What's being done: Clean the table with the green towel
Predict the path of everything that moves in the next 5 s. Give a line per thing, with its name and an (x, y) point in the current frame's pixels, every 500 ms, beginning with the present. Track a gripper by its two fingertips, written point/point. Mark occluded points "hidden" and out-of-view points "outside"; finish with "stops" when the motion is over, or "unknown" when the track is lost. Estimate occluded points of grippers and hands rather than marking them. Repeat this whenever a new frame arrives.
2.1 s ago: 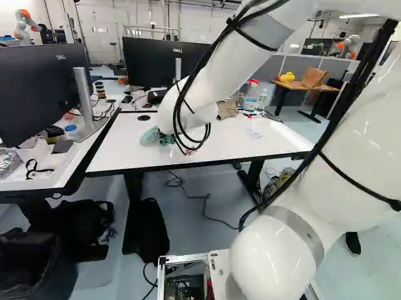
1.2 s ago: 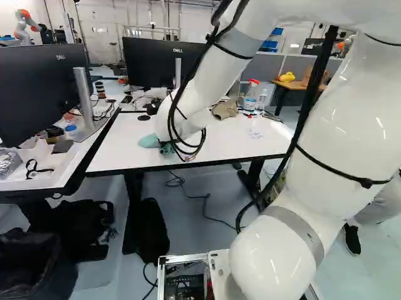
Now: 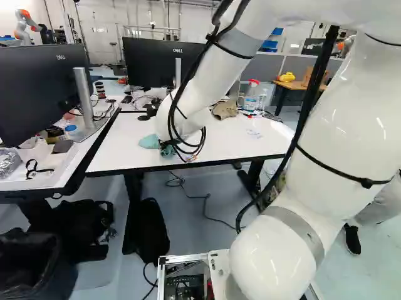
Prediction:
green towel: (157, 144) (156, 148) (162, 147) (164, 144) (164, 139) (164, 136) (171, 133) (182, 128) (193, 126) (198, 126) (201, 126)
robot's right gripper: (163, 150)/(167, 149) (160, 155)/(164, 153) (168, 155)/(173, 153) (172, 149)/(176, 147) (170, 143)/(174, 142) (168, 140)/(172, 139) (176, 135)/(180, 134) (186, 128)/(190, 128) (196, 127)/(200, 126) (204, 127)/(208, 127) (204, 127)/(208, 127)

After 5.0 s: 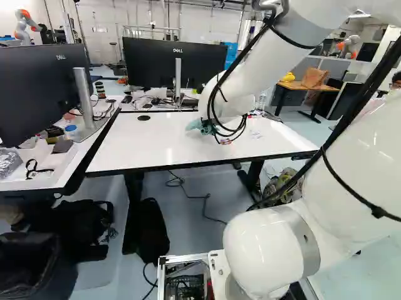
green towel: (201, 126) (205, 126) (214, 126) (223, 125) (232, 125) (240, 124) (249, 124) (251, 125) (252, 127) (251, 130) (250, 132)
robot's right gripper: (204, 127)/(208, 127) (207, 127)/(211, 127) (217, 126)/(221, 127) (226, 126)/(230, 126) (235, 125)/(239, 125) (243, 124)/(247, 125) (251, 124)/(255, 125) (255, 123)/(259, 124) (254, 126)/(258, 127) (253, 132)/(256, 132) (252, 135)/(255, 136)

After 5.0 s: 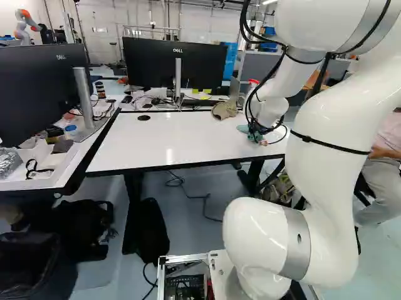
green towel: (250, 132) (250, 132) (252, 133) (258, 131) (257, 128) (256, 125) (252, 123) (251, 125) (250, 128) (252, 130) (254, 129)
robot's right gripper: (252, 135)/(255, 136) (251, 135)/(255, 136) (254, 136)/(258, 137) (261, 135)/(265, 136) (262, 131)/(265, 132) (258, 127)/(261, 128) (252, 125)/(255, 126) (248, 127)/(252, 128) (249, 131)/(252, 132) (253, 135)/(257, 136) (257, 133)/(260, 134)

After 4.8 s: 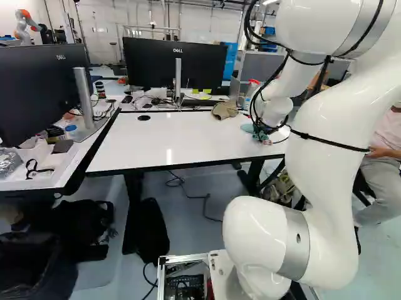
green towel: (254, 131) (253, 127) (251, 124) (249, 124) (247, 126) (246, 130) (246, 131) (241, 129) (233, 128) (226, 129) (222, 129)
robot's right gripper: (257, 135)/(260, 136) (256, 131)/(259, 132) (253, 127)/(256, 128) (246, 127)/(250, 127) (244, 130)/(248, 131) (245, 134)/(248, 135) (246, 136)/(250, 137) (242, 129)/(245, 130) (233, 128)/(237, 129) (225, 130)/(229, 130) (221, 131)/(224, 131)

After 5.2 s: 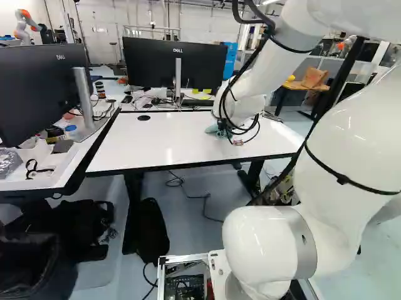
green towel: (220, 129) (227, 125) (235, 123) (244, 123) (246, 125) (247, 128) (248, 131) stops
robot's right gripper: (221, 131)/(224, 131) (228, 126)/(232, 126) (237, 124)/(241, 124) (246, 123)/(250, 124) (251, 122)/(255, 123) (250, 128)/(254, 128) (248, 133)/(252, 134) (248, 135)/(252, 136) (248, 136)/(252, 136) (248, 136)/(252, 137) (252, 135)/(256, 136)

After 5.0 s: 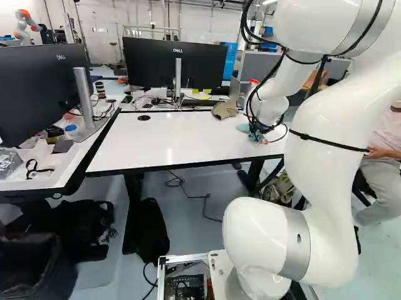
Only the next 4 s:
green towel: (250, 131) (249, 127) (248, 124) (247, 126) (245, 127) (247, 130) (251, 133) (256, 132) (259, 129)
robot's right gripper: (252, 135)/(256, 136) (252, 130)/(255, 131) (249, 127)/(252, 127) (244, 128)/(247, 128) (244, 132)/(247, 132) (246, 136)/(249, 137) (253, 139)/(257, 139) (259, 136)/(263, 137) (263, 133)/(266, 134)

